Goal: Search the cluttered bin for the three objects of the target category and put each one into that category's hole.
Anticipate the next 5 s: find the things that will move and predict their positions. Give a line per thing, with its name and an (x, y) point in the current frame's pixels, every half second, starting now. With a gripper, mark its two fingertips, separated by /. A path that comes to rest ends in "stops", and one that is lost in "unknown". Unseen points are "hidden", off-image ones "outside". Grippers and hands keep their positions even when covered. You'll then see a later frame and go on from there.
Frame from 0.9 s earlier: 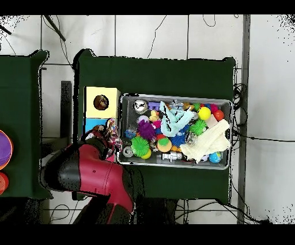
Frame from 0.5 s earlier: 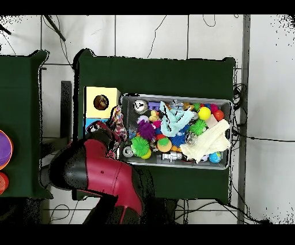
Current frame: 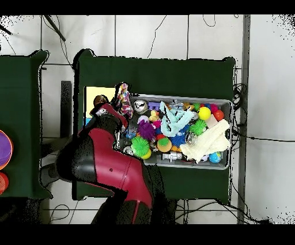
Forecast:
multicolored patterned cloth: (124, 101) (116, 95) (106, 94) (102, 93) (105, 91) (110, 90) (112, 90) (110, 89) (110, 88) (114, 90) (119, 91)
gripper: (122, 100)/(122, 100) (113, 95)/(113, 95) (102, 95)/(102, 95) (99, 93)/(99, 93) (102, 90)/(102, 90) (107, 89)/(107, 89) (110, 88)/(110, 88) (108, 89)/(108, 89) (108, 87)/(108, 87) (111, 89)/(111, 89) (118, 89)/(118, 89)

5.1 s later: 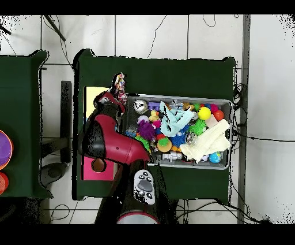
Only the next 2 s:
multicolored patterned cloth: (120, 91) (119, 91) (116, 92) (110, 94) (105, 96)
gripper: (119, 89)/(119, 89) (117, 89)/(117, 89) (114, 89)/(114, 89) (107, 93)/(107, 93) (101, 97)/(101, 97)

